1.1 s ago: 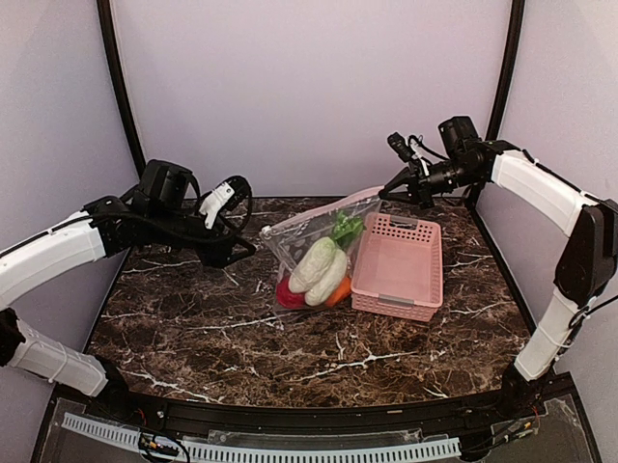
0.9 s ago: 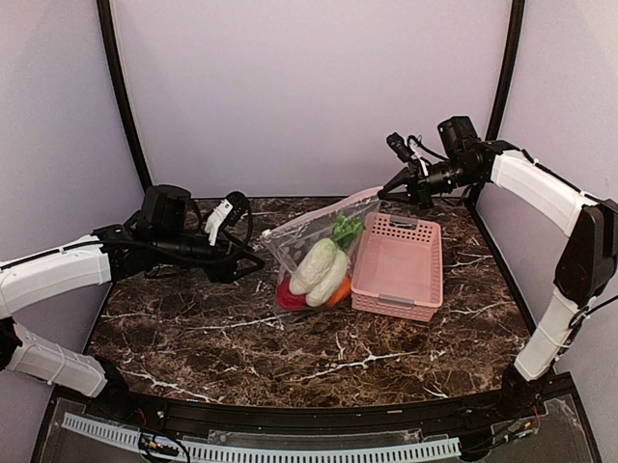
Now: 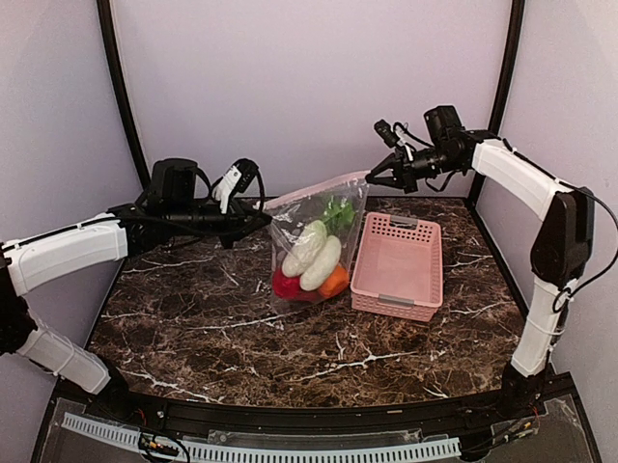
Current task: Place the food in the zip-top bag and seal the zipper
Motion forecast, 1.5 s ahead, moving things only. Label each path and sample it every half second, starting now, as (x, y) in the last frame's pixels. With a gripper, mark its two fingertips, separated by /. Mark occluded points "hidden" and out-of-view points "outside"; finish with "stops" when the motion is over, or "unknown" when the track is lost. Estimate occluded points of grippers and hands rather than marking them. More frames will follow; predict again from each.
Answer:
clear zip-top bag: (317, 238) (293, 218) (291, 271) (291, 284)
pale green cabbage: (304, 248) (275, 227) (270, 283) (267, 295)
white oblong vegetable: (321, 263) (293, 237) (292, 279) (291, 288)
green leafy vegetable: (337, 214) (320, 212) (317, 288) (312, 309)
red vegetable: (288, 283) (268, 234) (271, 250) (269, 257)
orange vegetable: (332, 281) (304, 241) (302, 261) (301, 270)
yellow food piece: hidden (315, 227) (312, 238) (311, 239)
robot's left gripper: (269, 218)/(269, 219) (243, 188)/(243, 188) (203, 220)/(216, 241) (174, 183)/(210, 200)
robot's right gripper: (367, 180)/(367, 180) (352, 168)/(352, 167) (365, 240)/(359, 223) (419, 157)/(441, 152)

